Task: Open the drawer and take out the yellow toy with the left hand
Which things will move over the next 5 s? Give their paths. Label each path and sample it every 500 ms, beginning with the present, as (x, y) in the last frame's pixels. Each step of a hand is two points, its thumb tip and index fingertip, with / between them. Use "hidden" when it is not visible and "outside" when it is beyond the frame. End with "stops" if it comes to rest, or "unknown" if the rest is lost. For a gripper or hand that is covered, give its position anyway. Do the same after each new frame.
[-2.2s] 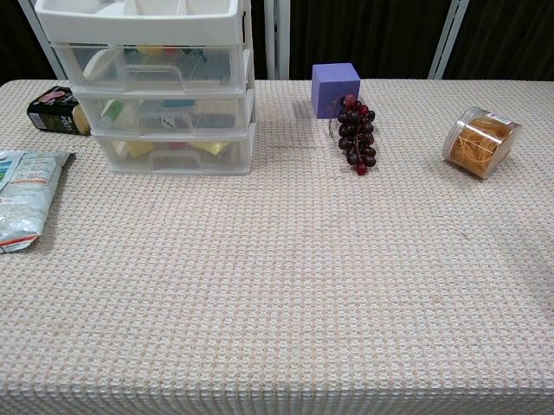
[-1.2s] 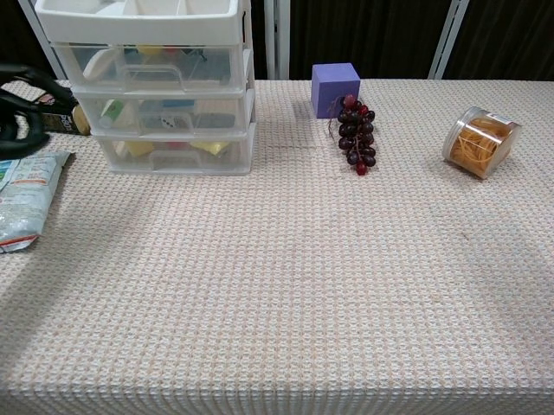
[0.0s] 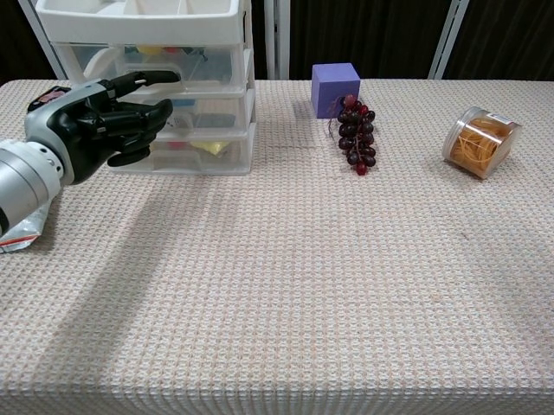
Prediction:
clear plastic drawer: (152, 66) (156, 61) (151, 67) (151, 68) (151, 68) (152, 68) (154, 70) (150, 75) (145, 81) stops
yellow toy chick: (151, 47) (154, 44) (150, 48) (150, 48) (150, 48) (151, 48) (153, 50) (149, 52) (140, 56) (136, 61) (135, 61)
left robot hand: (171, 103)/(179, 77) (171, 89)/(183, 73) (155, 105)/(167, 95) (122, 96)/(136, 80) (115, 73)/(130, 45) (129, 75)/(145, 41) (136, 80)/(151, 50) (132, 81)/(144, 60) (122, 88)/(134, 73) (108, 91)/(127, 66) (107, 107)/(128, 71)

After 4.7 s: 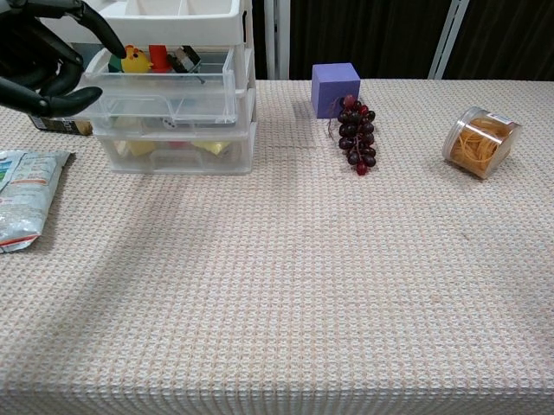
clear plastic drawer: (143, 83) (142, 83) (137, 91) (132, 95) (129, 99) (128, 99) (128, 99) (128, 99) (128, 99) (129, 106) (130, 114)
yellow toy chick: (136, 61) (135, 61) (130, 68) (126, 73) (126, 110) (148, 119) (161, 118) (163, 120) (164, 120) (164, 129) (154, 139)
left robot hand: (101, 90)/(124, 56) (111, 118)/(131, 80) (101, 122)/(115, 98) (86, 132)/(109, 88) (40, 76)/(61, 21) (79, 62)/(95, 28) (128, 78)/(157, 49) (128, 95)/(175, 68) (129, 113)/(185, 89) (134, 135)/(190, 113) (137, 141)/(170, 127)

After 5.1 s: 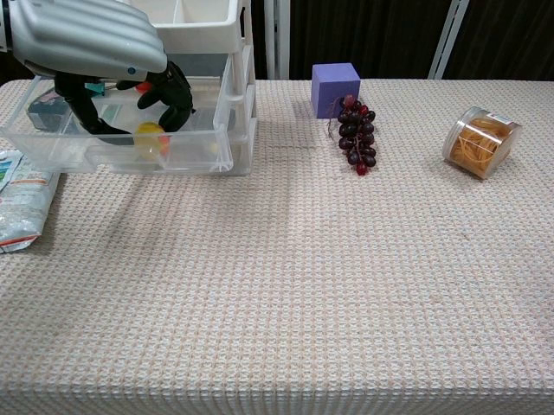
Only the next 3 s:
clear plastic drawer: (130, 116) (128, 101) stops
yellow toy chick: (151, 141) (159, 93) (193, 69) (274, 188) (296, 243) (325, 218) (323, 220)
left robot hand: (137, 141)/(165, 130) (148, 99)/(169, 85) (180, 76)/(204, 59) (257, 187)/(289, 175) (267, 231)/(307, 224) (213, 105)/(282, 25) outside

